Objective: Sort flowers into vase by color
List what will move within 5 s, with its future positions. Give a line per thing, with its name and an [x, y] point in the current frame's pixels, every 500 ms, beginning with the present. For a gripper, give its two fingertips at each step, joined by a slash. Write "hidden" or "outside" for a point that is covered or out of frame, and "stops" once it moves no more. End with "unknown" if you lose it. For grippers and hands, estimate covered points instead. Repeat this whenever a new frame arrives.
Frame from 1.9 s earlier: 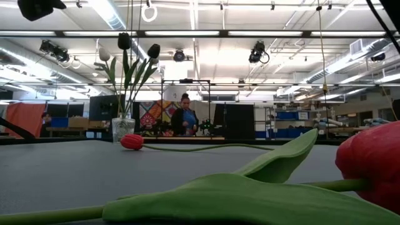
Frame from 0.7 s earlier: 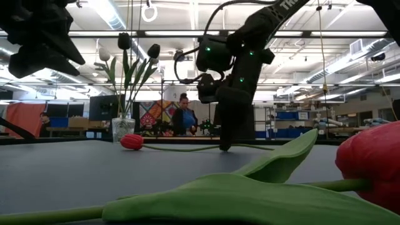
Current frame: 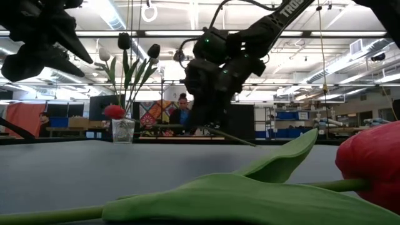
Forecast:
red tulip with bare stem: [168, 125] [136, 54] [138, 36] [134, 22] [128, 28] [124, 45] [119, 53] [115, 56] [115, 56] [98, 41] hidden
robot's left gripper: [84, 75]/[92, 63] [100, 59]/[106, 47] [120, 16]/[123, 3] [123, 5]/[123, 4] [120, 0]/[120, 0] [123, 14]/[123, 14] [120, 15]/[120, 15] [118, 12]/[118, 12] [120, 11]/[120, 11] [101, 4]/outside [57, 15]/[54, 11]
robot's right gripper: [184, 129]/[185, 131] [138, 57]/[138, 58] [128, 21]/[128, 23] [127, 6]/[127, 9] outside outside outside outside outside outside outside

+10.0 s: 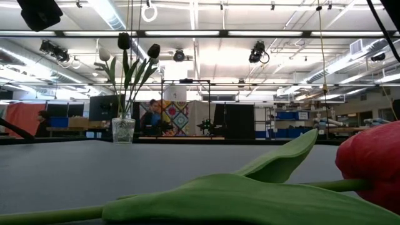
pale pink flower: hidden hidden hidden hidden hidden hidden hidden hidden [350, 149] [330, 123] [297, 84]
robot's left gripper: [60, 16]/[60, 15] [63, 16]/[63, 15] [66, 19]/[61, 9] [59, 17]/[55, 6] [55, 17]/[51, 6] [56, 17]/[52, 5] [60, 16]/[57, 4] [58, 15]/[55, 3] [57, 14]/[54, 2] [61, 15]/[58, 4] outside
robot's right gripper: outside [237, 13]/[253, 21] outside outside outside outside outside outside outside [362, 140]/[363, 140] [240, 52]/[241, 52]

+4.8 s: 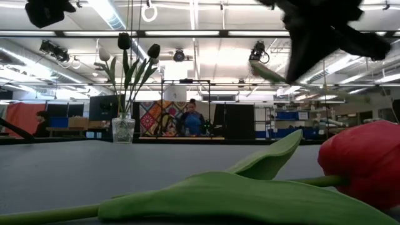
robot's left gripper: [73, 13]/[71, 2] outside outside outside outside outside outside outside outside outside outside
robot's right gripper: [290, 87]/[290, 87] outside outside outside outside outside outside outside outside outside outside

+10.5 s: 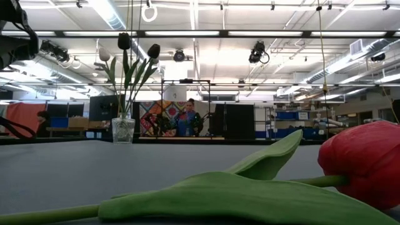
red tulip with green leaves: [255, 187] [255, 187] [255, 187] [255, 187] [255, 187] [255, 187] [255, 187] [260, 187] [252, 168] [232, 111] [216, 50]
robot's right gripper: outside outside outside outside [198, 15]/[206, 33] [207, 55]/[222, 71] [168, 59]/[182, 91] [209, 182]/[200, 184] [232, 193]/[231, 192] [278, 135]/[278, 136] [198, 25]/[202, 29]

